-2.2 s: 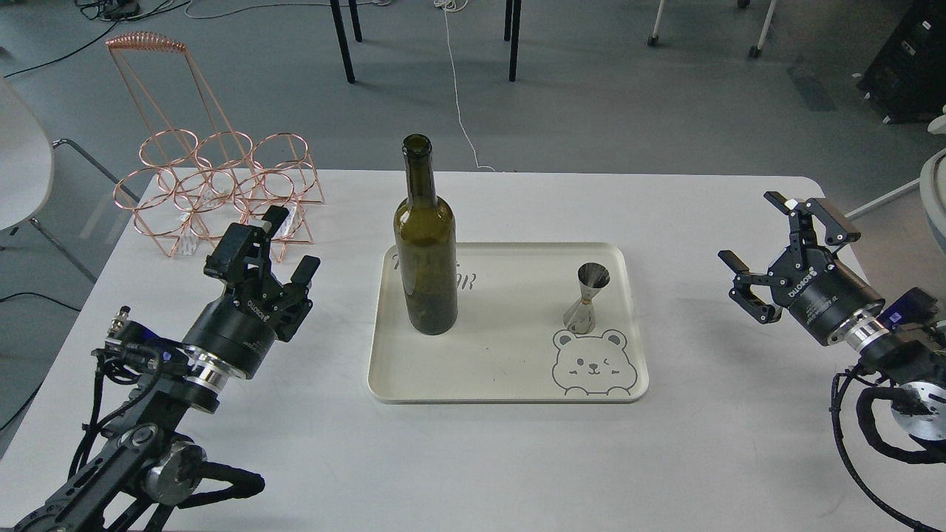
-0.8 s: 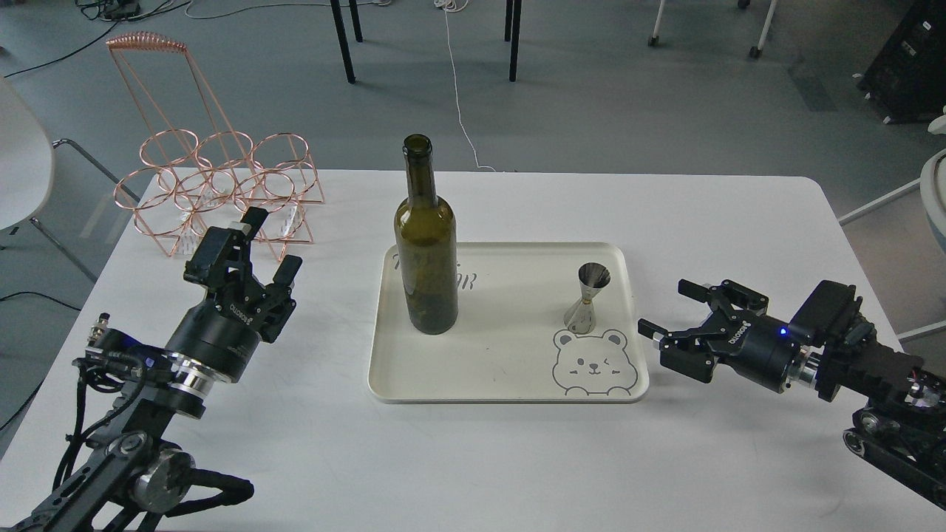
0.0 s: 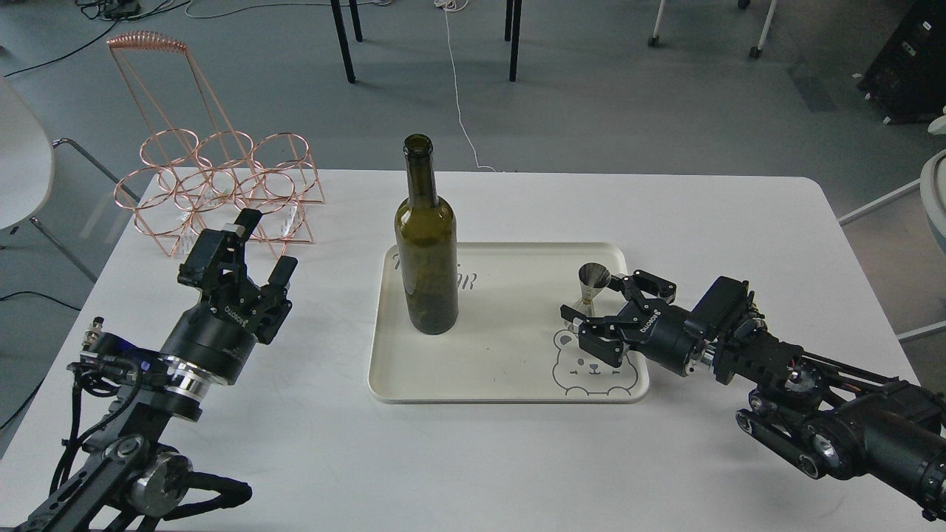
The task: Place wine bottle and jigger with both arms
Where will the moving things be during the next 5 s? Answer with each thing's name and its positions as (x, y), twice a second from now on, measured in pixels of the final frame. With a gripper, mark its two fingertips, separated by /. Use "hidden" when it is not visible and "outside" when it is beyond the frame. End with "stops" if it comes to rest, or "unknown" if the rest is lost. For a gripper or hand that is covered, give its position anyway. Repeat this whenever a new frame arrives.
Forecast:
steel jigger: (587, 299) (613, 266) (666, 228) (734, 243) (744, 278) (733, 281) stops
robot's left gripper: (253, 210)/(290, 254) (252, 213)/(290, 256) (251, 214)/(289, 257) (256, 217)/(294, 260) (255, 216)/(293, 259) (255, 216)/(293, 259) (256, 217)/(294, 260) (251, 214)/(288, 258) (249, 191)/(273, 227) (391, 196)/(354, 157) (442, 192)/(405, 148)
robot's right gripper: (566, 302)/(582, 286) (569, 287)/(575, 282) (637, 208)/(644, 204) (723, 230)/(731, 228) (721, 259)/(732, 256) (700, 267)/(737, 257) (728, 295)/(775, 277) (746, 270)/(778, 279) (706, 187)/(685, 241) (712, 191)/(686, 246) (714, 191)/(688, 246)

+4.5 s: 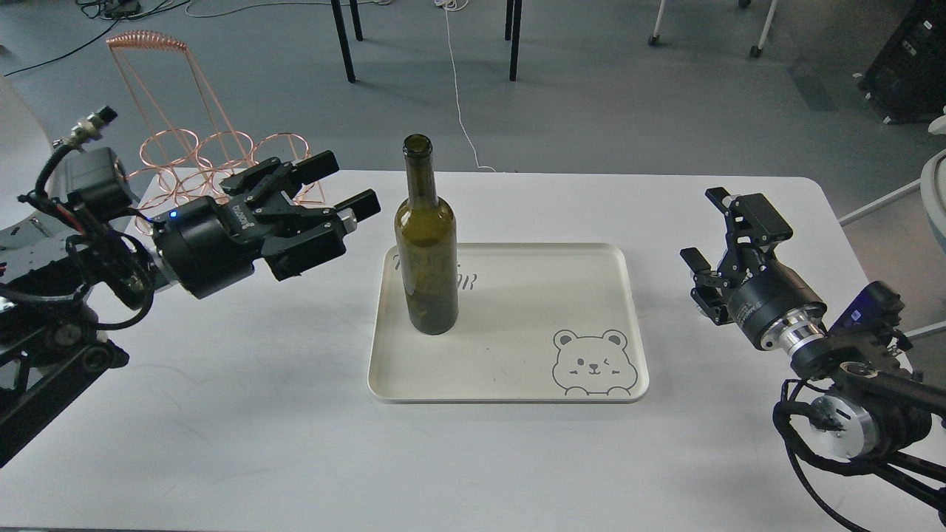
dark green wine bottle: (426, 248) (426, 248) (426, 248) (424, 237) (414, 177) (347, 87) (257, 72) (241, 95) (235, 108) (242, 123) (248, 146)
robot's left gripper: (379, 194)/(342, 159) (441, 192)/(404, 148) (463, 182)/(427, 145) (458, 168)/(452, 161) (461, 140)/(457, 135) outside outside outside outside (244, 18)/(237, 14) (250, 56)/(243, 53)

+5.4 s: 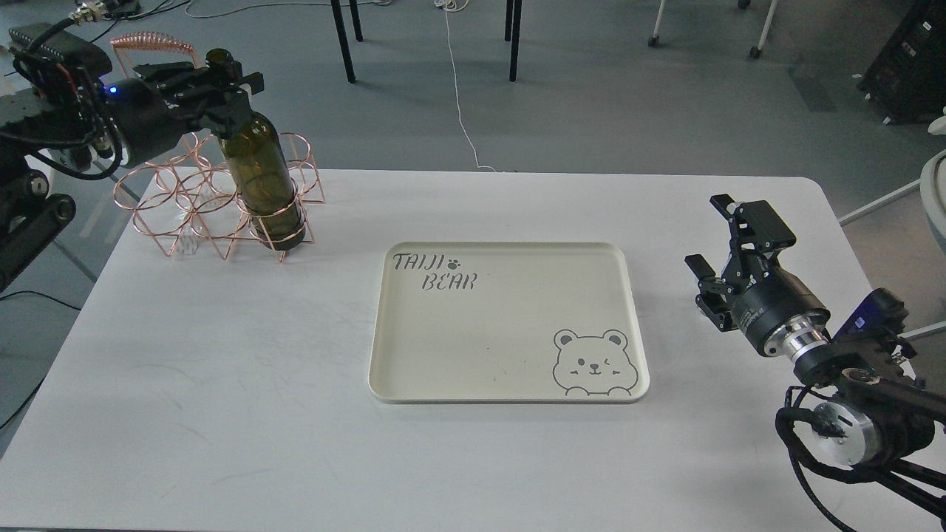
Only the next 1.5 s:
robot's left gripper: (259, 73)/(249, 69) (267, 85)/(243, 74) (259, 91)/(207, 72) (236, 108)/(195, 105)

